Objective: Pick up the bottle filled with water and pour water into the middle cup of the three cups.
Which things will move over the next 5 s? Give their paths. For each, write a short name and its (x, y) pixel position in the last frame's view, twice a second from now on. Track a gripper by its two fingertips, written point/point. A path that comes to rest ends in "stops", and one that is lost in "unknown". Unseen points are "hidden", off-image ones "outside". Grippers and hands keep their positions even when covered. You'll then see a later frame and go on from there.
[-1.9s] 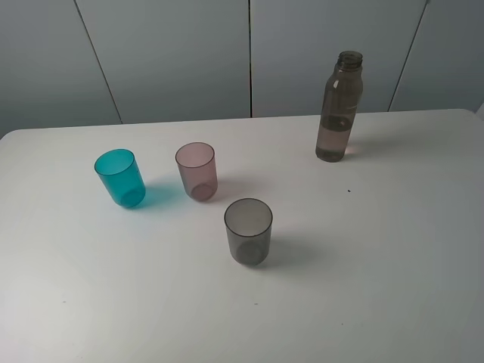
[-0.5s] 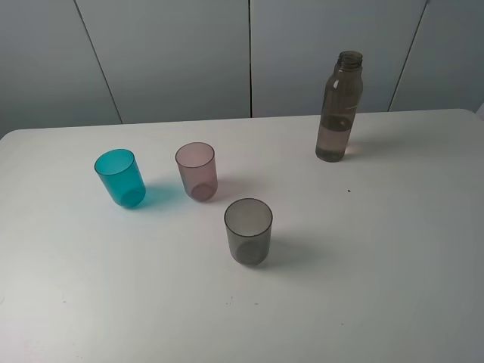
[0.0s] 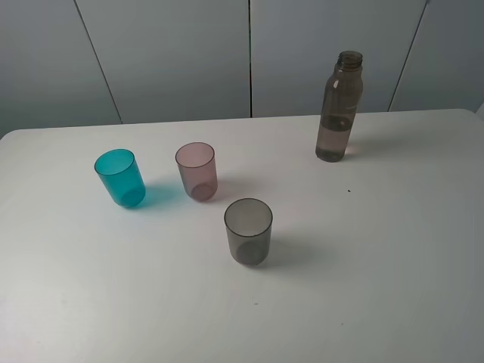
black robot gripper: outside outside outside outside (412, 86)/(382, 80) (360, 150)/(347, 140) (343, 157)/(335, 142) (330, 154)/(324, 138) (319, 144)/(314, 129) (314, 135)/(310, 121) (312, 132)/(310, 118)

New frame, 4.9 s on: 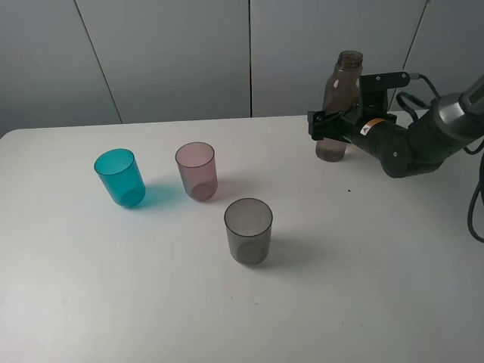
smoky brown translucent bottle: (339, 108) (339, 108) (341, 107) (335, 98) (305, 77) (253, 51) (245, 61) (246, 79) (247, 97) stops
black robot gripper: (312, 133)/(309, 118) (311, 130)/(313, 116) (311, 127)/(316, 115) (304, 122)/(310, 109) (278, 111)/(281, 92) (235, 102)/(235, 71) (239, 115)/(235, 77) (251, 132)/(247, 81) (262, 148)/(257, 84) (267, 147)/(253, 81) (272, 145)/(248, 78)

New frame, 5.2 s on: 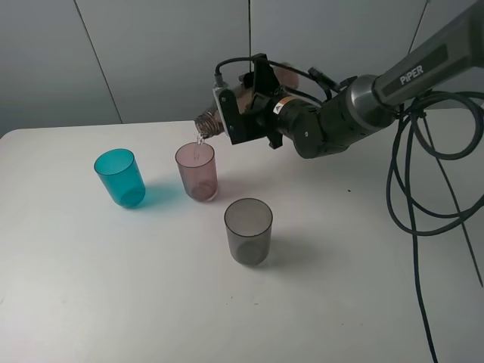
smoky brown translucent bottle: (250, 98) (249, 95) (247, 94) (243, 95) (239, 94) (236, 94) (232, 94) (234, 92) (246, 52) (337, 57) (362, 90)
black robot gripper: (273, 145)/(246, 78) (275, 141)/(243, 76) (275, 140)/(239, 76) (272, 138)/(233, 78) (266, 132)/(227, 77) (260, 127)/(222, 76) (253, 121)/(216, 76) (255, 143)/(240, 70) (247, 115)/(241, 76) (310, 116)/(309, 78) (330, 132)/(333, 105)

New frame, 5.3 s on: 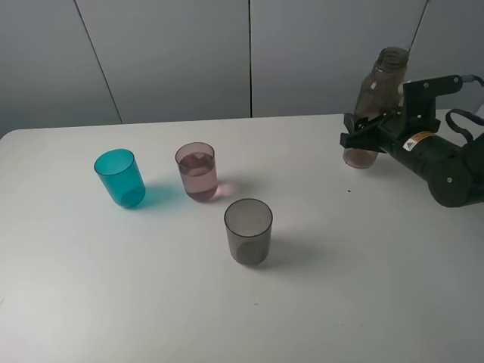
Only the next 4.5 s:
smoky brown translucent bottle: (375, 109) (368, 120) (369, 123) (365, 124) stops
black robot gripper: (341, 141)/(346, 120) (336, 148)/(339, 129) (341, 151)/(336, 133) (373, 154)/(360, 137) (481, 80)/(457, 66) outside outside outside outside outside

